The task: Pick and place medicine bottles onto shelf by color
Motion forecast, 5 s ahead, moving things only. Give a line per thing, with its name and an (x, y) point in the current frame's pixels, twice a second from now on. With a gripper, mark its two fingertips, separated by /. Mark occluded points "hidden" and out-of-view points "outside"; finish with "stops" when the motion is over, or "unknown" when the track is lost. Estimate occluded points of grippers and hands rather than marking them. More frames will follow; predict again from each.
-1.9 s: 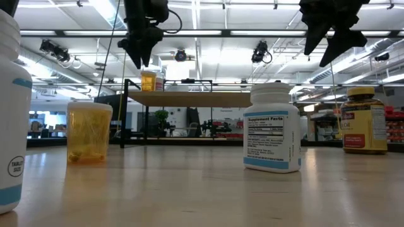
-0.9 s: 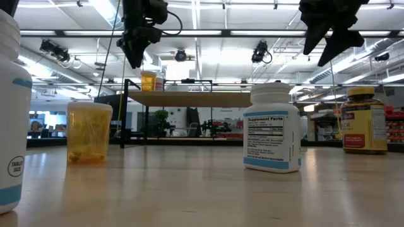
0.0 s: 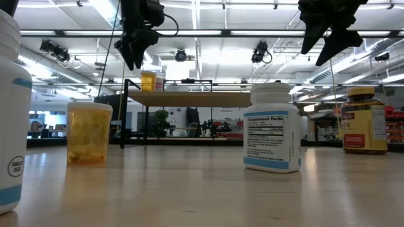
robot's left gripper: (133, 70)/(140, 68) (133, 70)/(139, 68) (135, 75)/(141, 74) (135, 79)/(141, 78) (136, 79)/(142, 78) (129, 70)/(134, 68) (156, 39)/(163, 32) outside outside outside outside
robot's right gripper: (304, 55)/(318, 66) (303, 54)/(317, 66) (302, 53)/(316, 65) (302, 53)/(315, 65) (302, 53)/(315, 65) (302, 53)/(315, 65) (294, 51)/(311, 65) (279, 52)/(297, 68) (265, 68)/(290, 83) (248, 89)/(274, 102) (248, 108)/(274, 117)

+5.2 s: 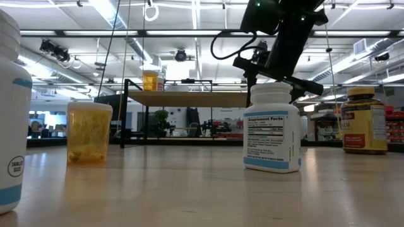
white bottle with blue cap: hidden hidden hidden hidden (244, 125) (231, 75) (235, 54) (249, 72) (250, 82) (247, 87) (247, 87)
robot's right gripper: (248, 109)/(274, 118) (250, 117)/(276, 125) (252, 124)/(278, 131) (254, 123)/(275, 129) (252, 122)/(271, 128) (212, 50)/(227, 61) (229, 51)/(241, 55) (246, 68)/(256, 70) (247, 82)/(257, 84) (243, 82)/(253, 85) (244, 84)/(254, 87)

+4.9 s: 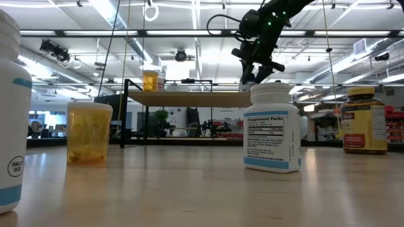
robot's left gripper: outside outside outside outside outside (126, 16)/outside (108, 74)/(57, 48) (118, 105)/(71, 91) (83, 130)/(23, 120) (99, 117)/(45, 102) (118, 115)/(73, 105)
robot's right gripper: (243, 84)/(253, 87) (243, 84)/(255, 87) (240, 65)/(253, 70) (233, 45)/(247, 54) outside/(254, 9) outside outside outside outside outside outside

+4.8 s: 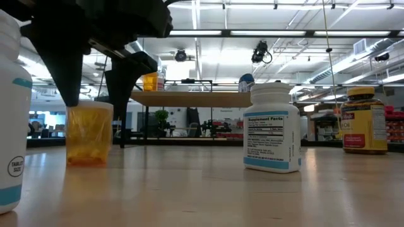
amber pill bottle with white cap: (88, 134) (87, 134) (86, 134) (90, 128) (109, 113) (138, 98) (166, 83) (183, 77) (183, 84) (184, 88) (184, 88)
robot's left gripper: (117, 115)/(72, 105) (118, 119)/(73, 110) (106, 131)/(61, 125) (106, 130)/(77, 126) (141, 90)/(121, 80) (184, 57)/(180, 51) (193, 60)/(193, 59) (184, 79)/(187, 79) (184, 85)/(187, 85) stops
robot's right gripper: outside outside outside outside outside outside outside outside/(257, 8) outside/(243, 15) stops

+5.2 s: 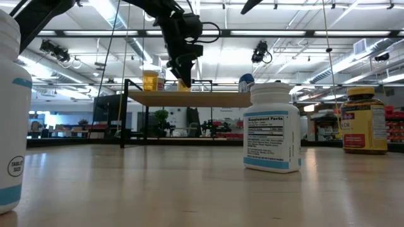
robot's left gripper: (185, 87)/(189, 87) (185, 86)/(190, 87) (183, 83)/(189, 84) (183, 79)/(188, 81) (183, 76)/(189, 77) (191, 48)/(198, 39) outside outside outside outside (233, 13)/outside
robot's right gripper: outside/(244, 14) outside/(245, 13) outside/(245, 13) outside/(245, 13) outside/(246, 10) outside/(263, 2) outside outside outside/(381, 3) outside outside

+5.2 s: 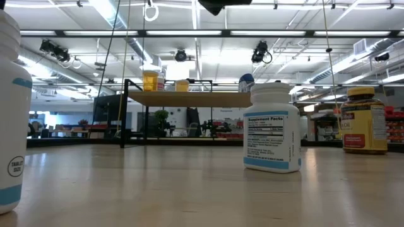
white supplement bottle with blue stripes: (272, 128) (272, 128) (272, 128) (272, 128) (272, 128) (272, 128) (266, 124) (231, 107) (202, 76) (182, 73) (177, 73)
robot's left gripper: (251, 2)/outside (260, 61)/(256, 46) (271, 60)/(264, 38) (271, 95)/(270, 85) (276, 111)/(277, 106) (276, 114)/(277, 110) (276, 113)/(279, 109) (230, 93)/(239, 88) (194, 72)/(204, 68) (183, 69)/(191, 66) (176, 69)/(185, 67)
robot's right gripper: outside outside outside outside outside outside outside outside outside outside outside/(360, 13)

